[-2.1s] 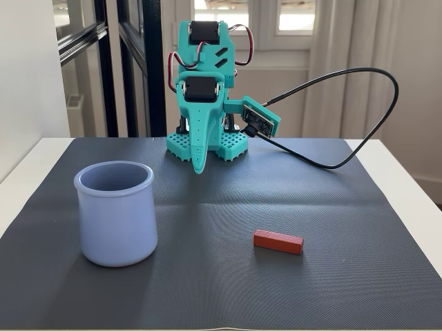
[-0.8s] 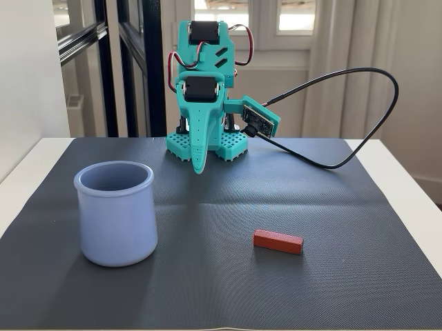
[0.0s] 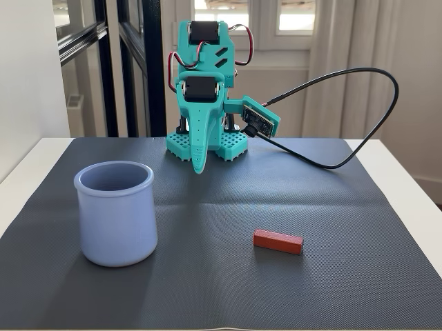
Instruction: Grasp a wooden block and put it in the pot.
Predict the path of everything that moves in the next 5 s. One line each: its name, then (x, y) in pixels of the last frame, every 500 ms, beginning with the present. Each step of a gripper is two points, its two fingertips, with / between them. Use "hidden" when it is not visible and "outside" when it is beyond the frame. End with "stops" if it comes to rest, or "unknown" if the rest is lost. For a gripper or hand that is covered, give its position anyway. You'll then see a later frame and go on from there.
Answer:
gripper: (197, 171)/(197, 169) (197, 160)/(196, 156) (220, 149)/(216, 146) (273, 165)/(269, 164) (297, 183)/(291, 184) (281, 207)/(275, 210) (279, 215)/(274, 218) (290, 224)/(286, 227) (278, 233)/(273, 239) (279, 240)/(275, 245) (280, 238)/(278, 241)

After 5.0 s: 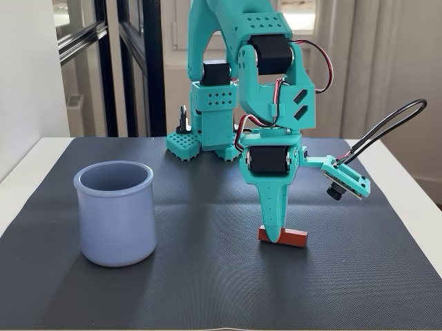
red wooden block: (282, 236) (259, 180) (190, 152) (128, 146) (128, 154) hidden hidden hidden hidden hidden hidden
gripper: (280, 238)/(278, 241) (261, 183)/(258, 184) (185, 155)/(180, 154) (125, 152)/(118, 150) (125, 157)/(118, 155) (121, 157)/(110, 153) (146, 141)/(143, 140) (164, 135)/(163, 133) (175, 173)/(174, 172) stops

